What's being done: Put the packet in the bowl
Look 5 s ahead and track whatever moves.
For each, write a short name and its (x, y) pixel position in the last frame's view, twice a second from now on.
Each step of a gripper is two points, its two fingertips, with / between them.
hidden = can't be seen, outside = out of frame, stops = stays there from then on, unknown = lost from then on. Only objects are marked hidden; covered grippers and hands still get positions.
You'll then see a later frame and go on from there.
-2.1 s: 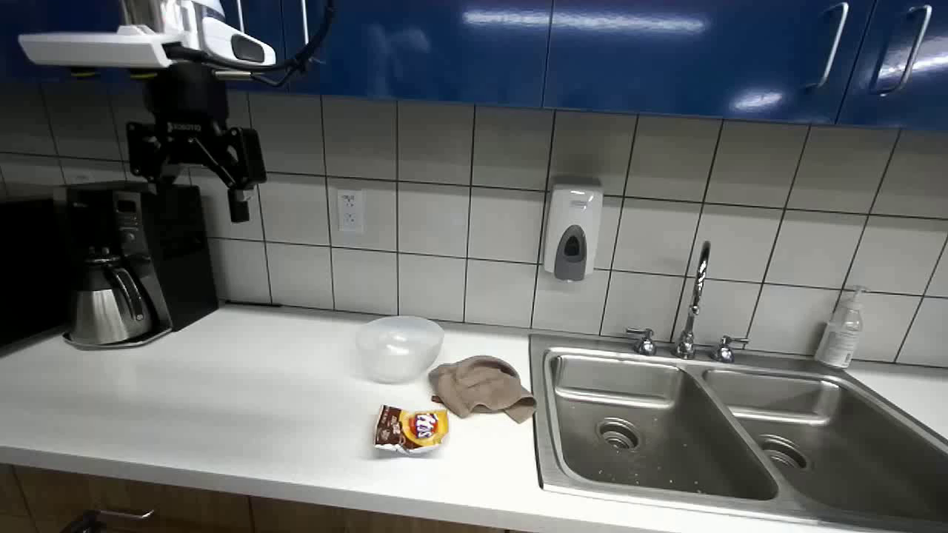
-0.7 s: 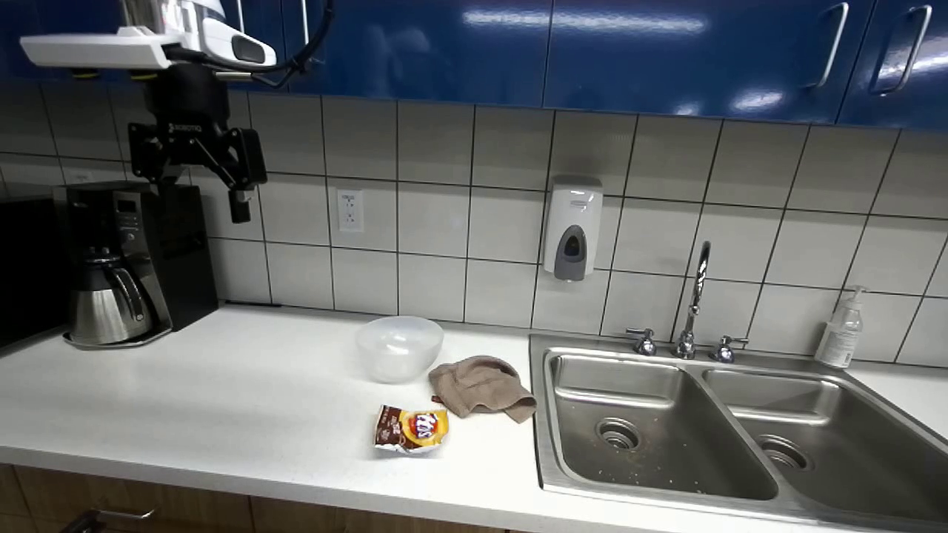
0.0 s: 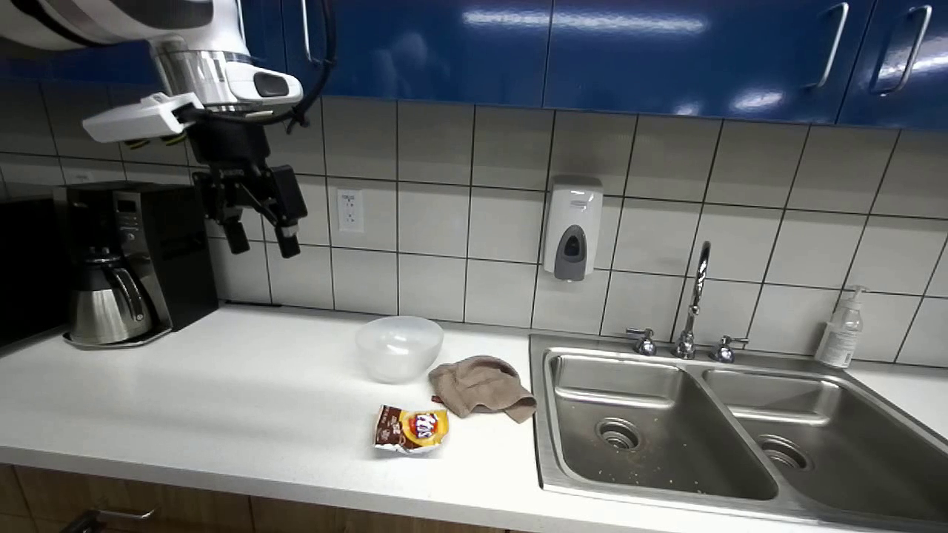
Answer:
gripper: (292, 253)/(243, 252) (337, 296)/(294, 290) (375, 339)/(335, 326) (395, 366)/(357, 351) (411, 389)/(376, 375) (420, 409)/(388, 394) (417, 418)/(387, 402) (410, 427)/(381, 410) (412, 434)/(385, 418) (407, 434)/(397, 428) (404, 430)/(404, 430)

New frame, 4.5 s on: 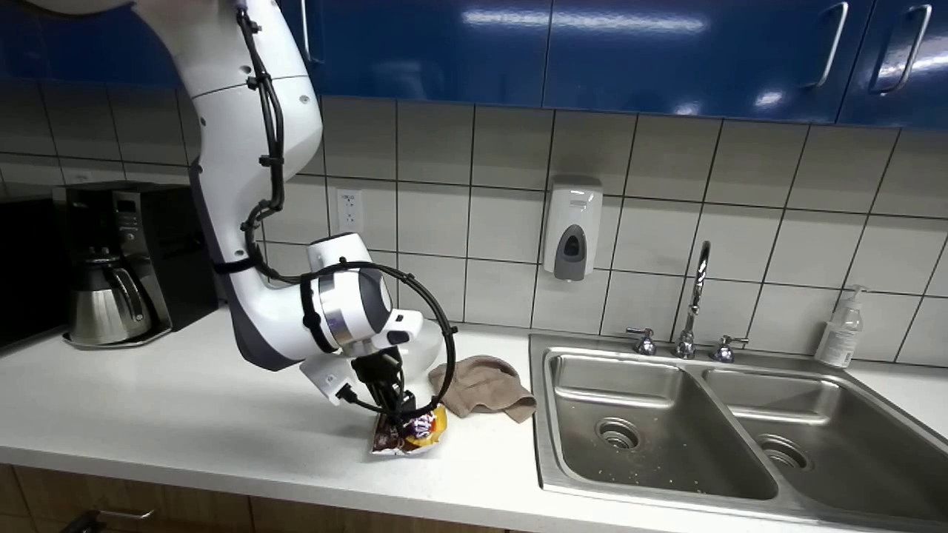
brown and yellow chip packet: (409, 429) (411, 412) (413, 394) (413, 371) (404, 333) (400, 325) (395, 329) (395, 336) (394, 344) stops
gripper: (407, 435)/(397, 428) (404, 430)/(404, 430) (409, 419)/(409, 419) (408, 367)/(408, 367) (396, 330)/(396, 329) (394, 321)/(394, 321) (388, 329)/(388, 328) (392, 339)/(388, 336) (403, 332)/(388, 322) (415, 325)/(395, 313) (401, 323)/(377, 313)

